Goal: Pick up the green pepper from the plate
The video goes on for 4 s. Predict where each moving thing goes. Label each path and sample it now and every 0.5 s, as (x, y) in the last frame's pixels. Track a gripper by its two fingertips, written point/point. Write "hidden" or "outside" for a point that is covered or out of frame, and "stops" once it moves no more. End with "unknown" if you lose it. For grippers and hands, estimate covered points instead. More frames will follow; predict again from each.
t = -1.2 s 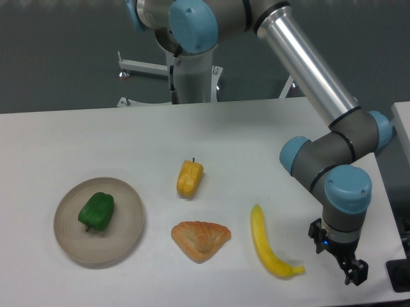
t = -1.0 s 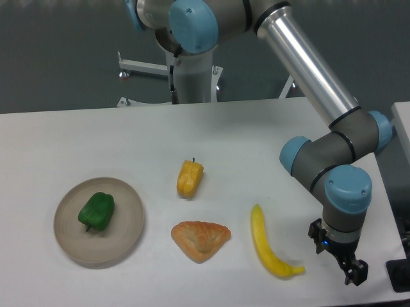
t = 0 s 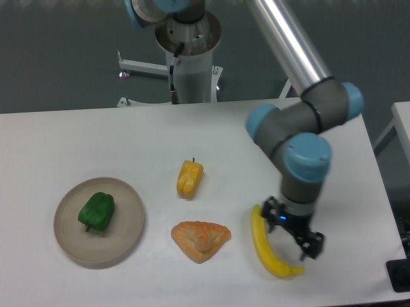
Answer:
green pepper: (97, 211) (97, 211) (97, 211) (97, 211) (97, 211) (96, 211) (96, 212) (111, 213) (158, 214)
gripper: (304, 255)/(274, 230) (231, 227)/(198, 209) (168, 198)/(134, 186) (125, 195)/(92, 183) (113, 204)/(81, 191) (113, 211)/(81, 199) (107, 211)/(92, 205) (111, 211)/(98, 207) (183, 212)/(170, 206)

